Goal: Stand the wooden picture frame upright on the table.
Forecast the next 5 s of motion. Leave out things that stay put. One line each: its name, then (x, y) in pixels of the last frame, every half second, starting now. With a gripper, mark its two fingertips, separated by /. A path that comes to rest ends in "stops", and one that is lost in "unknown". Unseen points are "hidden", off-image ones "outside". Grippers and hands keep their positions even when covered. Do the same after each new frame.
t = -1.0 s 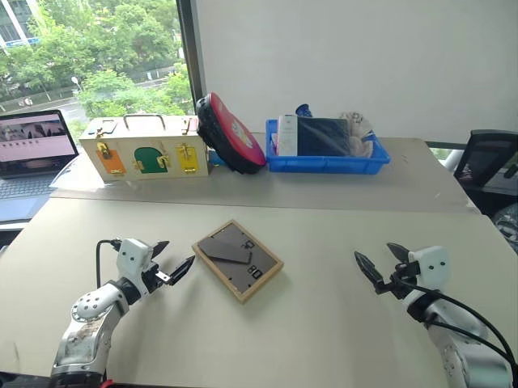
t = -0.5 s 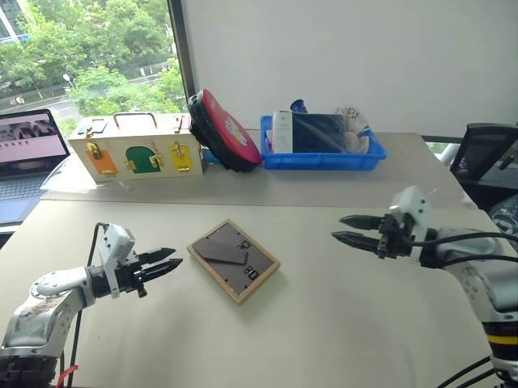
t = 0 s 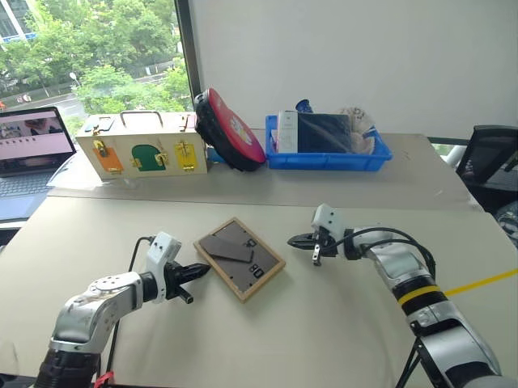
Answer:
wooden picture frame: (238, 260) (251, 269) (257, 285) (261, 294) (264, 293) (260, 294) (233, 280) (253, 254) (263, 257) (265, 250) (254, 252)
left gripper: (209, 265)/(210, 268) (213, 267)/(214, 269) (207, 273)/(209, 276) (220, 289)/(222, 289) (248, 302)/(252, 301) (270, 310)/(277, 309) (236, 307)/(242, 306) (253, 282)/(259, 281) (261, 285)/(268, 285) (263, 279)/(270, 278) (253, 279)/(260, 278)
right gripper: (288, 240)/(287, 242) (290, 253)/(288, 255) (307, 270)/(305, 272) (312, 274)/(311, 276) (304, 292)/(303, 294) (290, 289)/(289, 293) (291, 280)/(290, 283) (280, 229)/(278, 243) (264, 224)/(260, 255) (272, 226)/(268, 265) (292, 238)/(292, 273)

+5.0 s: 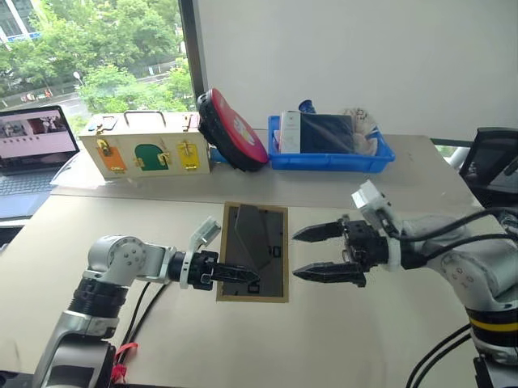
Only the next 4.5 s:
wooden picture frame: (254, 252) (252, 243) (257, 245) (259, 241) (264, 226) (268, 211) (267, 207) (265, 226) stops
left gripper: (253, 279)/(260, 278) (251, 268)/(258, 265) (255, 270)/(262, 268) (245, 261)/(253, 265) (221, 236)/(231, 251) (197, 210)/(209, 238) (189, 204)/(199, 237) (186, 217)/(193, 251) (172, 225)/(180, 258) (170, 214)/(183, 242)
right gripper: (292, 238)/(292, 273) (313, 205)/(305, 241) (287, 202)/(284, 228) (279, 212)/(281, 227) (282, 217)/(282, 230) (285, 223)/(283, 233) (281, 227)/(278, 234) (277, 247)/(274, 254) (278, 246)/(276, 254) (324, 251)/(312, 269)

